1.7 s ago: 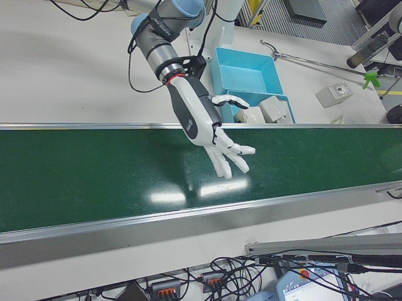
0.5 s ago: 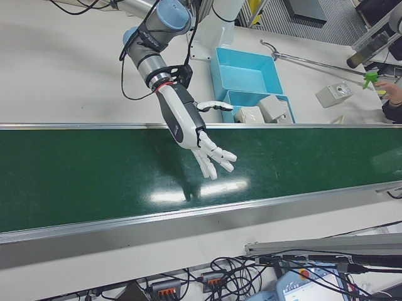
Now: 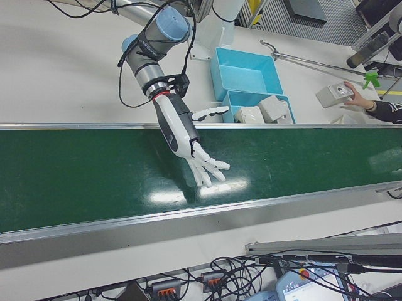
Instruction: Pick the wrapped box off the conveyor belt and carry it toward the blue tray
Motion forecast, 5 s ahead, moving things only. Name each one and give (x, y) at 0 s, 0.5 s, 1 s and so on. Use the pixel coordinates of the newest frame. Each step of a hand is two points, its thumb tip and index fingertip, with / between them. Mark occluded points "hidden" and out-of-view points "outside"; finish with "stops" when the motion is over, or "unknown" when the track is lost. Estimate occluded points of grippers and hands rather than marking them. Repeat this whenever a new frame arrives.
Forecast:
plastic-wrapped white box: hidden (401, 150) (399, 151) (396, 151) (393, 150) (391, 149) (390, 148) (388, 147) (383, 148) (379, 148) (374, 148)
small white carton: (334, 95) (354, 87) hidden hidden hidden hidden hidden hidden hidden hidden hidden
white five-fingered robot hand: (229, 108)/(229, 167) (226, 117)/(225, 174) (227, 118)/(226, 175) (228, 118)/(227, 175) (227, 117)/(227, 175) (227, 115)/(227, 176) (227, 114)/(227, 176) (227, 112)/(227, 176) (226, 114)/(226, 175) stops
human hand: (345, 103)/(344, 82) (361, 99)/(366, 86) outside outside outside outside outside outside outside outside outside

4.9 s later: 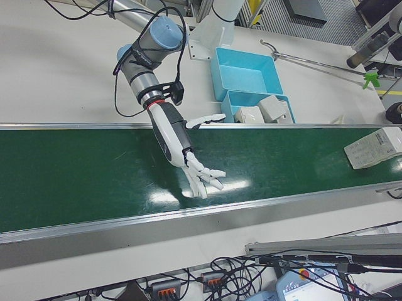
plastic-wrapped white box: (376, 148) (369, 148) (361, 149) (355, 149) (347, 149) (340, 150) (332, 150) (324, 150) (314, 151) (304, 151) (295, 151)
small white carton: hidden hidden (371, 110) (371, 110) (372, 111) (373, 112) (374, 115) (375, 117) stops
white five-fingered robot hand: (225, 116)/(225, 174) (226, 116)/(227, 173) (227, 115)/(228, 172) (228, 115)/(230, 172) (227, 119)/(228, 173) (225, 124)/(226, 176) (225, 123)/(227, 177) (226, 120)/(229, 178) (228, 121)/(230, 179) (229, 123)/(230, 180) (227, 124)/(229, 181)
human hand: outside outside (383, 114)/(367, 98) (386, 109)/(374, 97) (387, 109)/(378, 98) (389, 112)/(381, 101) (388, 115)/(381, 106) (386, 119)/(380, 112) stops

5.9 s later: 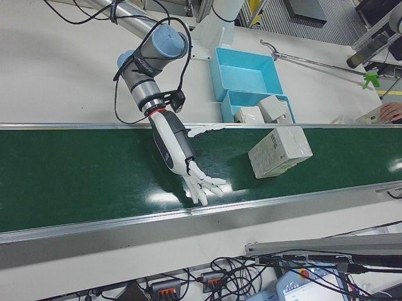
plastic-wrapped white box: (280, 152) (267, 152) (255, 153) (247, 153) (240, 153) (235, 152) (248, 138) (277, 114) (307, 90) (322, 81) (323, 88)
white five-fingered robot hand: (225, 126)/(226, 182) (225, 127)/(226, 183) (225, 127)/(226, 184) (228, 127)/(228, 183) (230, 126)/(231, 182) (228, 132)/(232, 175) (239, 124)/(249, 158) (264, 104)/(280, 132) (288, 85)/(311, 106) (303, 77)/(328, 97) (308, 80)/(331, 106)
human hand: (386, 120)/(379, 114) (386, 120)/(379, 114) (386, 120)/(379, 114) (386, 120)/(379, 114) (386, 120)/(379, 114) (386, 120)/(379, 114) (386, 120)/(379, 112) (388, 119)/(378, 109) (389, 119)/(378, 106) stops

